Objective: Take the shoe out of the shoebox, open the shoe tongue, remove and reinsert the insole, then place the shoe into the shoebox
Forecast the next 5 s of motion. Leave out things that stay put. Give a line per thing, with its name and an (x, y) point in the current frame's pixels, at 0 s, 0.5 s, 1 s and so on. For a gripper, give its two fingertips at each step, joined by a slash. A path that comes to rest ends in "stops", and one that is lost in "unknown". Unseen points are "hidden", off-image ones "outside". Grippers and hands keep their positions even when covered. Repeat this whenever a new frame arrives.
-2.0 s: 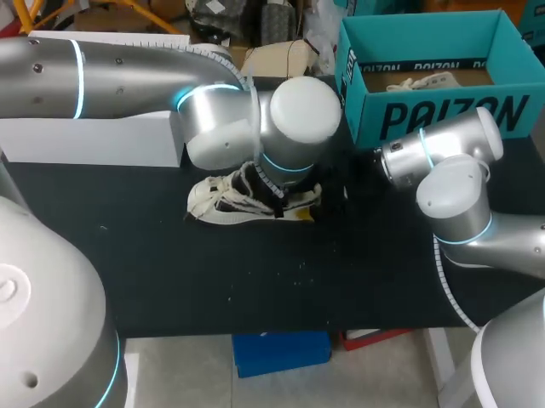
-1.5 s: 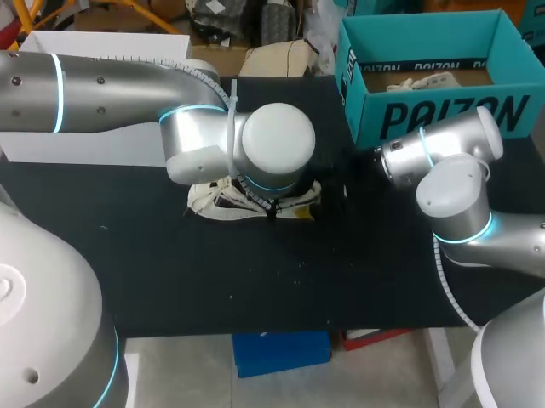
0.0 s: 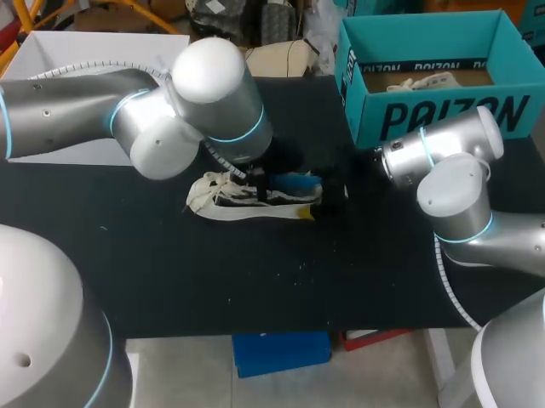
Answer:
blue and white insole: (267, 188) (270, 188) (273, 187) (278, 187) (293, 181) (317, 155) (322, 141) (326, 127) (337, 110) (360, 93) (386, 83)
robot's left gripper: (274, 188)/(274, 190) (288, 185)/(287, 199) (303, 182)/(300, 195) (306, 186)/(306, 190) (320, 184)/(320, 187) (356, 140)/(356, 144) (356, 122)/(355, 125) (357, 111)/(357, 114) (359, 75)/(360, 78) (378, 56)/(378, 59) (401, 36)/(401, 39)

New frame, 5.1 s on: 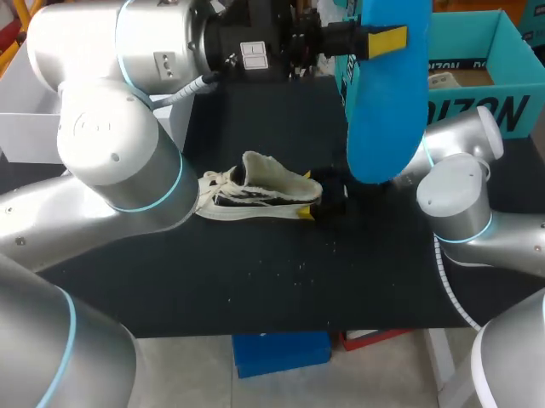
blue and white insole: (391, 81) (405, 81) (414, 81) stops
robot's left gripper: (405, 32)/(405, 35) (424, 26)/(424, 29) stops
robot's right gripper: (296, 214)/(297, 190) (296, 214)/(297, 190) (296, 214)/(297, 189) (309, 216)/(312, 187) (313, 213)/(317, 183) (303, 211)/(302, 180) (292, 210)/(290, 179) (285, 215)/(284, 185) (284, 217)/(283, 187) (287, 214)/(282, 184) (293, 215)/(291, 184)

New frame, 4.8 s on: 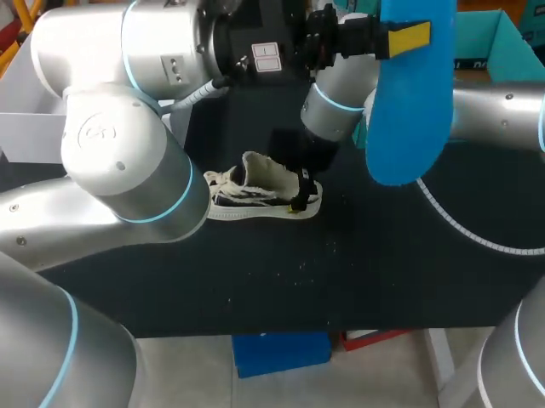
robot's right gripper: (289, 213)/(285, 183) (298, 216)/(298, 186) (301, 219)/(304, 189) (303, 221)/(307, 193) (303, 221)/(307, 193) (304, 220)/(308, 192) (307, 207)/(311, 178) (307, 190)/(308, 160) (290, 186)/(289, 160) (271, 182)/(270, 162) (266, 188)/(265, 172)

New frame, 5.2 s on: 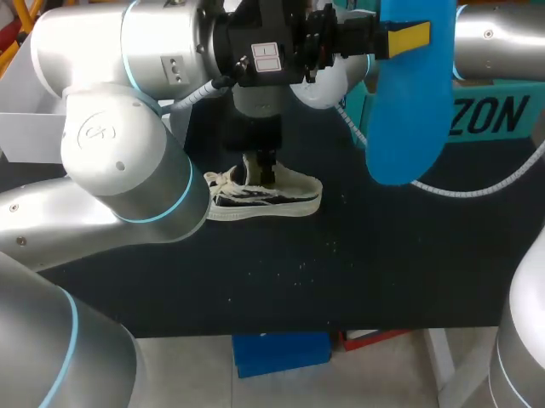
black and white sneaker: (255, 190) (255, 190) (260, 185) (287, 164) (312, 144) (310, 155) (306, 161) (294, 165) (292, 173) (297, 174) (297, 174)
robot's right gripper: (266, 189)/(265, 175) (265, 182)/(265, 182) (268, 181)/(268, 180) (306, 137)/(306, 136) (330, 135)/(331, 135) (329, 148)/(330, 148) (323, 159)/(323, 159) (312, 161)/(313, 161) (310, 170)/(311, 170) (302, 167)/(325, 166) (298, 133)/(339, 140)

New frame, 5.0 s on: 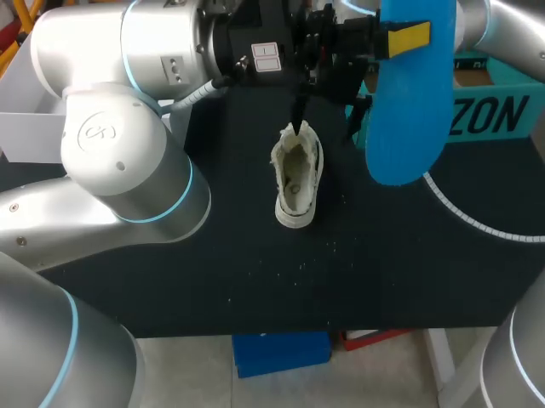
blue and white insole: (414, 81) (414, 81) (414, 81) (414, 81) (414, 80) (412, 85) (392, 122) (382, 133) (375, 167) (361, 191) (353, 198)
robot's left gripper: (427, 28)/(427, 31) (427, 28)/(427, 31) (427, 28)/(427, 31) (427, 28)/(427, 31) (427, 28)/(427, 31) (433, 53)/(433, 57) (413, 98)/(412, 102) (400, 107)/(399, 111) (396, 157)/(395, 162) (358, 192)/(356, 197) (360, 195)/(359, 200)
robot's right gripper: (298, 133)/(339, 140) (312, 131)/(348, 144) (328, 114)/(355, 138) (336, 104)/(349, 136) (344, 100)/(346, 135) stops

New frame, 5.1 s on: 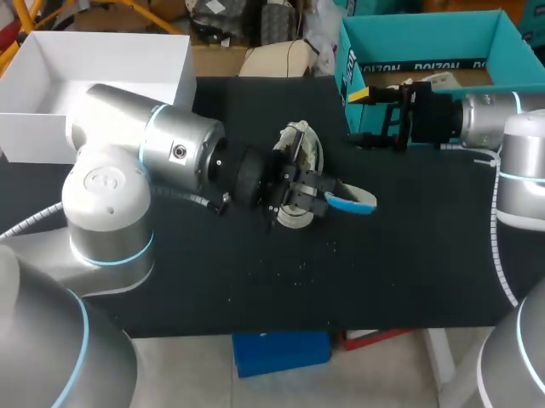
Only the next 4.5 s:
blue and white insole: (352, 199) (308, 201) (308, 201) (305, 182) (301, 164) (297, 146) stops
robot's left gripper: (358, 201)/(357, 206) (314, 221)/(313, 225) (313, 224)/(313, 227) (307, 242)/(307, 244) (298, 210)/(298, 212) (302, 174)/(302, 176) stops
robot's right gripper: (347, 101)/(345, 135) (347, 101)/(345, 135) (347, 101)/(345, 135) (347, 101)/(345, 135) (347, 101)/(345, 135) (347, 101)/(345, 135) (336, 109)/(335, 139) (311, 126)/(314, 150) (302, 137)/(304, 149) (303, 137)/(304, 145)

